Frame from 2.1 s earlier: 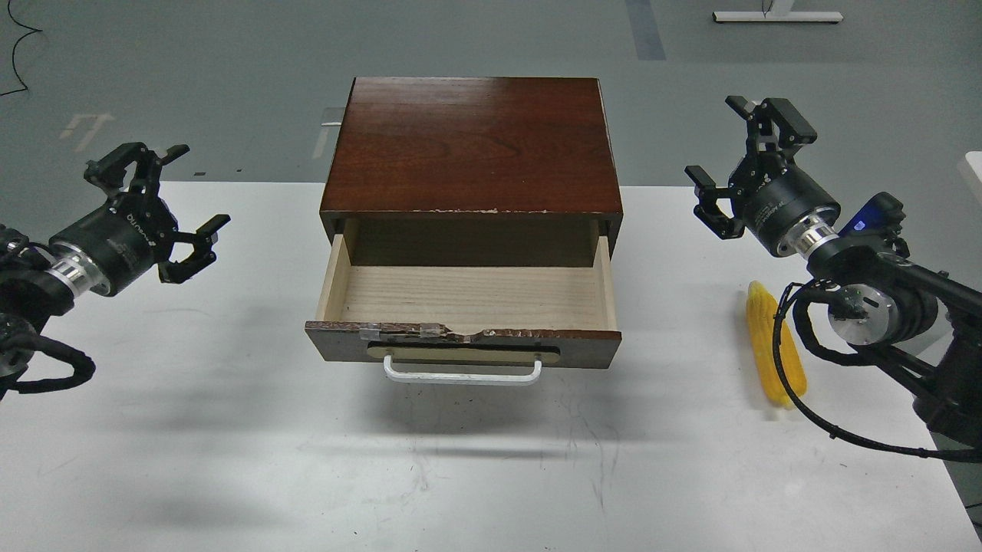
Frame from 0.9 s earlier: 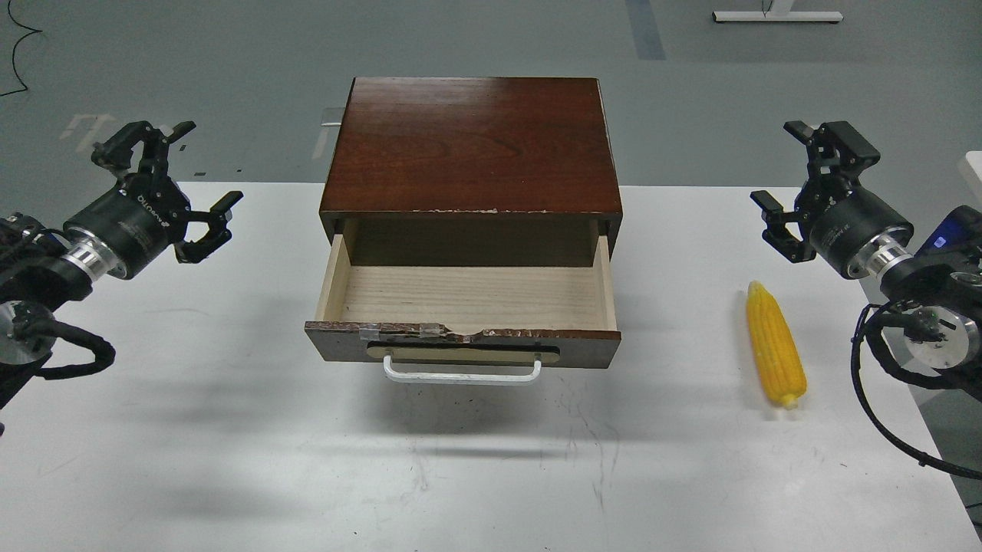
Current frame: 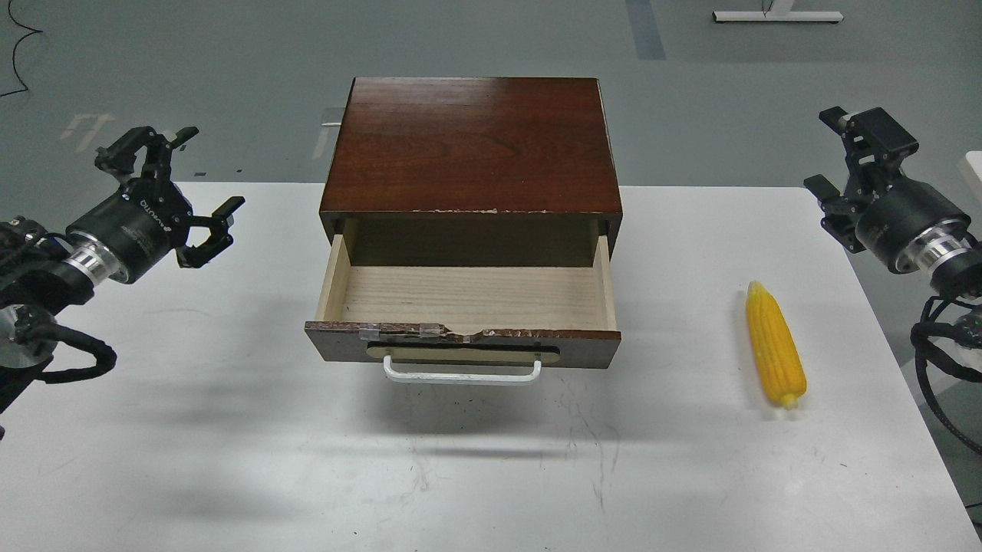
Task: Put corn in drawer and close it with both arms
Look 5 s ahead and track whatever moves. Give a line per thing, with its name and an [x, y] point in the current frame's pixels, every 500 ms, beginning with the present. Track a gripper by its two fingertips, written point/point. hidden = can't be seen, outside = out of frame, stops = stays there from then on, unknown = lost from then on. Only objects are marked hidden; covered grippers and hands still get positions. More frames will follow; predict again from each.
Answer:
yellow corn cob: [775, 343] [775, 343] [774, 343] [773, 341] [772, 294] [673, 81] [471, 242] [459, 260] [458, 281] stops
robot's left gripper: [183, 125]/[231, 188] [173, 118]/[223, 181] [174, 124]/[224, 185] [161, 127]/[213, 188] [151, 131]/[204, 190] [144, 129]/[197, 189] [134, 130]/[188, 191] [119, 128]/[173, 190] [119, 128]/[173, 190] [90, 104]/[145, 169] [265, 39]/[270, 77]
robot's right gripper: [832, 109]/[814, 172] [848, 137]/[842, 196] [778, 296]/[825, 311] [745, 331]/[750, 331] [778, 288]/[778, 288] [616, 82]/[616, 82] [480, 255]/[479, 250] [448, 299]/[453, 218] [374, 77]/[423, 24] outside/[745, 28] [802, 129]/[756, 190]

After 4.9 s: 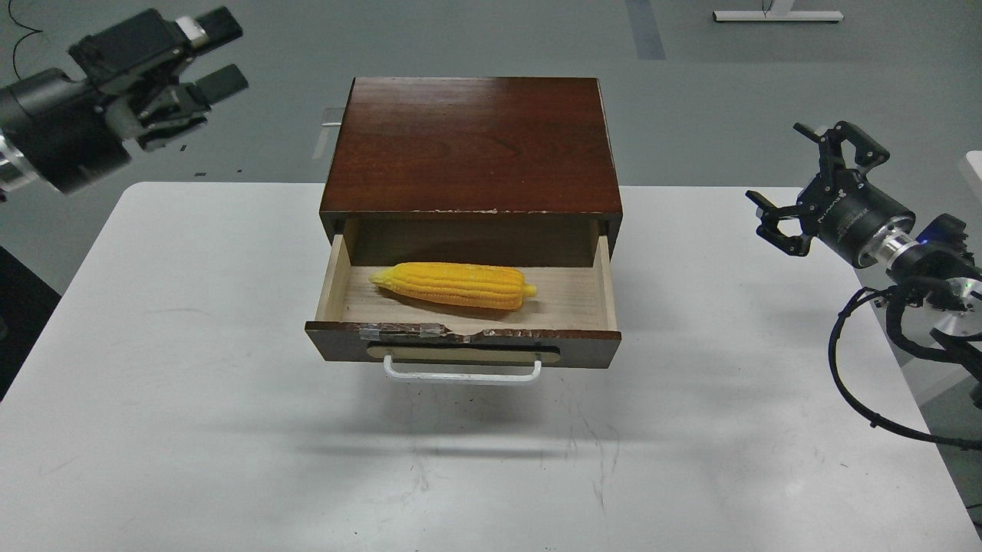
wooden drawer with white handle: [465, 297] [465, 297] [465, 297] [466, 294] [466, 291] [469, 276] [470, 252] [471, 228] [471, 219] stops
robot's left gripper: [223, 7]/[233, 56] [437, 217]/[437, 217] [439, 400]/[439, 400] [480, 411]/[480, 411] [467, 387]/[467, 387] [477, 354]/[476, 354] [494, 311]/[493, 311] [495, 288]/[493, 289] [502, 268]/[495, 270] [500, 240]/[485, 276] [211, 82]/[247, 149]
robot's right gripper: [798, 129]/[752, 190] [816, 168]/[774, 226] [816, 141]/[771, 199] [812, 155]/[769, 211] [815, 155]/[773, 211] [815, 158]/[774, 214] [812, 159]/[773, 216] [813, 166]/[776, 223] [816, 169]/[778, 225] [813, 170]/[778, 227] [818, 103]/[767, 161]

